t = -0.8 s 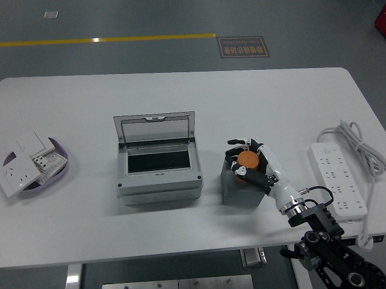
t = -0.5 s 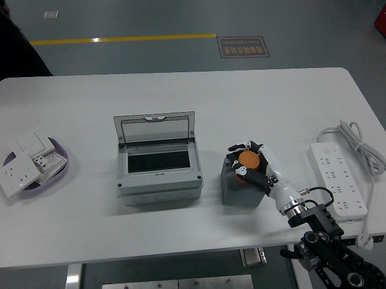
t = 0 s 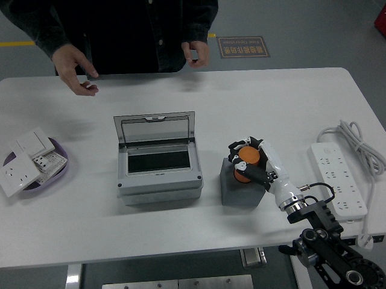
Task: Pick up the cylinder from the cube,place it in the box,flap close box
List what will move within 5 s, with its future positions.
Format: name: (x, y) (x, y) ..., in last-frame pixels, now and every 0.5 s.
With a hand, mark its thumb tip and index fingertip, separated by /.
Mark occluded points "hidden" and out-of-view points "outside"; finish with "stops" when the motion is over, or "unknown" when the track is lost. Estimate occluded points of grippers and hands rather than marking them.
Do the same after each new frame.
orange cylinder: (247, 164) (197, 159) (157, 162) (161, 160) (164, 160) (169, 163) (179, 162) (154, 168) (150, 168) stops
transparent box lid: (156, 129) (157, 131) (160, 134) (160, 132) (160, 130) (160, 130) (160, 131) (161, 140) (162, 138) (163, 143) (164, 148)
white and black robot hand: (234, 161)/(230, 148) (181, 163)/(174, 151) (136, 173)/(127, 164) (144, 170)/(134, 155) (148, 169)/(137, 150) (124, 174)/(119, 149) (112, 136)/(112, 110) (125, 108)/(129, 88) (132, 123)/(135, 102) (140, 141)/(142, 121) (150, 144)/(152, 125)
human hand on the left: (96, 75)/(95, 94) (120, 100)/(109, 123) (141, 119)/(121, 144) (139, 118)/(122, 144) (139, 117)/(122, 144) (140, 116)/(121, 142) (136, 114)/(121, 143) (139, 116)/(124, 143) (142, 116)/(127, 144) stops
human hand on the right: (189, 61)/(194, 66) (183, 93)/(197, 109) (180, 117)/(201, 140) (181, 116)/(202, 140) (182, 115)/(202, 139) (182, 115)/(202, 139) (199, 128)/(206, 150) (190, 147)/(205, 162) (186, 126)/(203, 147) (193, 131)/(209, 159) (201, 150)/(204, 171)

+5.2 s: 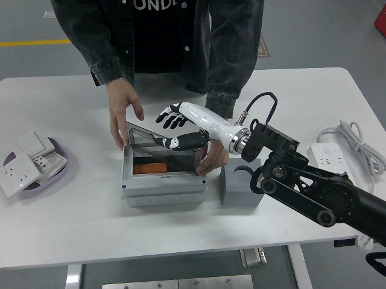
transparent box lid: (164, 149) (161, 136) (161, 138) (162, 143) (163, 160) stops
white and black robot hand: (154, 141)/(156, 122) (165, 121)/(168, 103) (161, 128)/(163, 109) (152, 151)/(153, 131) (153, 172)/(153, 152) (192, 114)/(194, 95) (280, 111)/(273, 86) (320, 105)/(317, 78) (347, 105)/(345, 76) (372, 105)/(374, 73) (381, 105)/(384, 73)
human hand on the left: (142, 119)/(128, 146) (142, 119)/(124, 147) (142, 120)/(123, 148) (142, 120)/(122, 148) (132, 113)/(115, 141) (25, 43)/(20, 63) outside outside outside outside outside
human hand on the right: (203, 155)/(198, 171) (202, 128)/(198, 146) (199, 124)/(203, 142) (194, 123)/(212, 140) (194, 129)/(211, 141) (131, 70)/(134, 77) outside outside outside outside outside

